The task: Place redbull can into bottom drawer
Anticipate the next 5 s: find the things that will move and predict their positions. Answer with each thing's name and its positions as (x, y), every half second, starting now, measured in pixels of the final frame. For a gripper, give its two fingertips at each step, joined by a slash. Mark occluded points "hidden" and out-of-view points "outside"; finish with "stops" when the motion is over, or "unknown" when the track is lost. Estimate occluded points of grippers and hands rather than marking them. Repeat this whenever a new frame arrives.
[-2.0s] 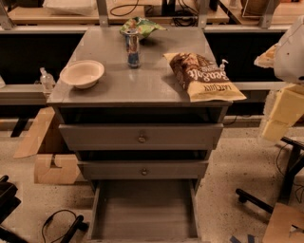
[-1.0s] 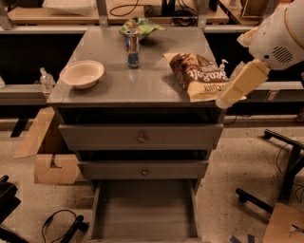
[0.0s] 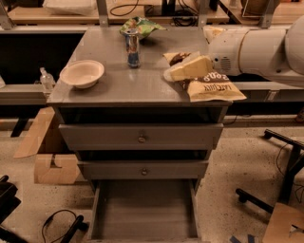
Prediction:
redbull can: (133, 48) (133, 48) (133, 48) (133, 48) (133, 48) (133, 48) (133, 48) (132, 48) (131, 48) (133, 42) (137, 31)
robot gripper with yellow fingers: (166, 76)/(204, 29) (161, 70)/(199, 24) (156, 64)/(195, 19) (138, 49)/(173, 12) (127, 44)/(159, 12) (119, 45)/(148, 16) (112, 46)/(138, 21) (114, 42)/(133, 25) (116, 39)/(127, 30) (119, 32)/(129, 23) (122, 20)/(132, 11)

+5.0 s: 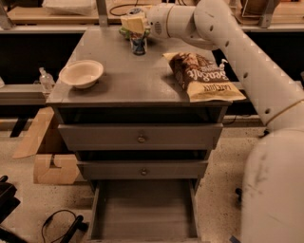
redbull can: (137, 31) (142, 35) (145, 53) (145, 69) (139, 91) (140, 140) (138, 173) (134, 177) (126, 189) (119, 197) (116, 199)
robot gripper with yellow fingers: (122, 20)/(132, 11) (124, 21)/(134, 11) (126, 41)/(137, 28) (125, 60)/(135, 44) (120, 83)/(129, 66) (121, 137)/(129, 119) (122, 173)/(128, 157) (119, 177)/(125, 161) (112, 188)/(117, 174) (107, 197)/(111, 183) (105, 199)/(109, 187)

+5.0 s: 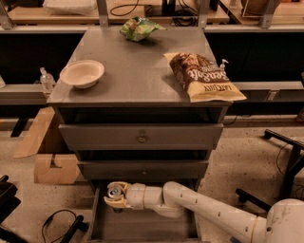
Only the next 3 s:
redbull can: (116, 199) (115, 207) (116, 214) (119, 218) (123, 215) stops
robot gripper with yellow fingers: (105, 199)/(109, 187) (104, 206)/(108, 194) (105, 214)/(109, 202) (108, 217)/(112, 206) (113, 214)/(116, 203) (112, 214)/(115, 203) (109, 216)/(114, 202)

